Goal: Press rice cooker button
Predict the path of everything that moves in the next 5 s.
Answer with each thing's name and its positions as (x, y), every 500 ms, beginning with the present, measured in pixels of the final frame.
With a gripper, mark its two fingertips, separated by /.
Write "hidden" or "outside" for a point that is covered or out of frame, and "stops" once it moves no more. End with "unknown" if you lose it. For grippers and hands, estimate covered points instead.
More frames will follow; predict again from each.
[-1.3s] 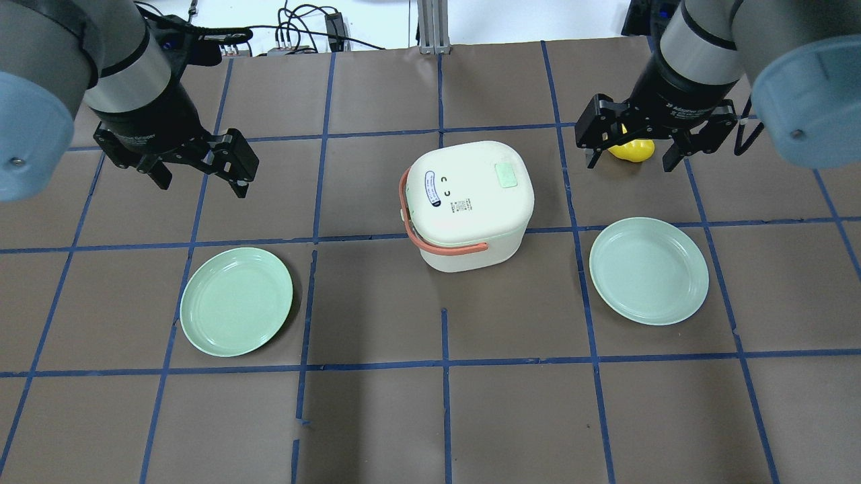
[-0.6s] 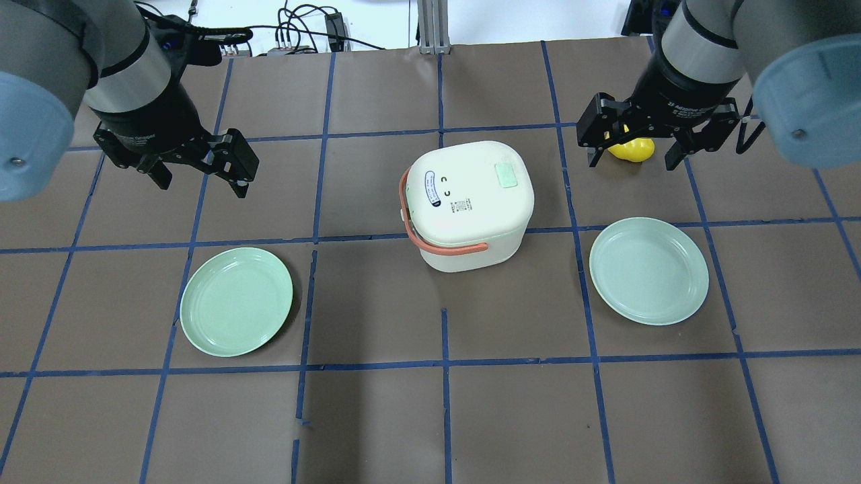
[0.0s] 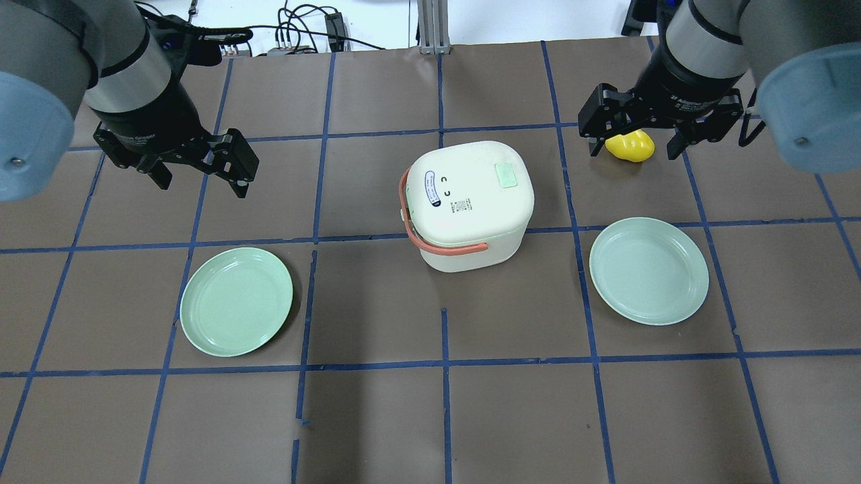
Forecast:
robot's right gripper: (595, 150)/(667, 153) (593, 146)/(664, 149) (603, 149)/(631, 151) (592, 154)/(592, 154) (532, 137)/(532, 137) (517, 135)/(517, 135) (513, 147)/(513, 147) (513, 157)/(513, 157) (512, 158)/(512, 158) (508, 167)/(508, 167) (507, 175)/(508, 175)

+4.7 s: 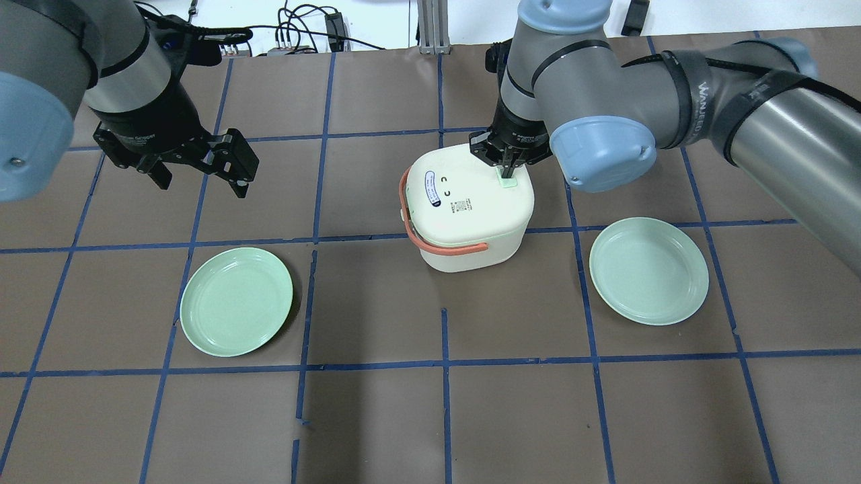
white rice cooker lid: (470, 191) (471, 191) (469, 190) (467, 181) (449, 170) (416, 163) stops
robot's right gripper: (507, 171)/(508, 171) (507, 177)/(508, 177) (511, 172)/(512, 172) (522, 175)/(525, 175) (515, 131)/(570, 131) (566, 99)/(635, 103) (602, 97)/(673, 103) (634, 105)/(707, 108) (623, 106)/(695, 115) (626, 108)/(698, 116) (631, 110)/(704, 113)

